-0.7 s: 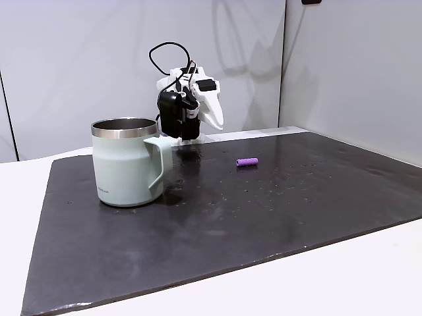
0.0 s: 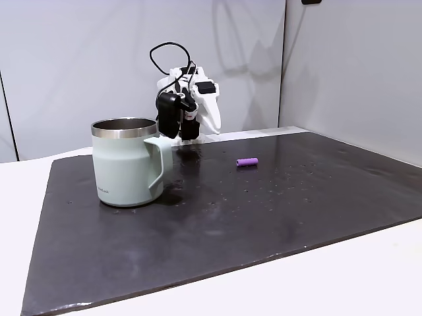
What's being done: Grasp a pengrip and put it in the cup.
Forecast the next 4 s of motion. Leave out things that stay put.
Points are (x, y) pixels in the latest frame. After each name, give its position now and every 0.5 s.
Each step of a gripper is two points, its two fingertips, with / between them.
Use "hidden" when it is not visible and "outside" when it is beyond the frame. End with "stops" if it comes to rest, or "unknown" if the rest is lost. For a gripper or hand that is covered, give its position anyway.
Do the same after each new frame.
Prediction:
purple pen grip: (247, 162) (247, 162) (247, 162) (247, 162) (247, 162) (247, 161) (248, 127) (226, 75) (164, 68)
white robot gripper: (219, 130)/(217, 134) (229, 106)/(226, 110) (237, 103)/(234, 105) (243, 130)/(238, 128) (248, 158)/(242, 152) (249, 166)/(245, 161) (249, 129)/(246, 127) (226, 77)/(225, 76) (163, 70)/(164, 68)

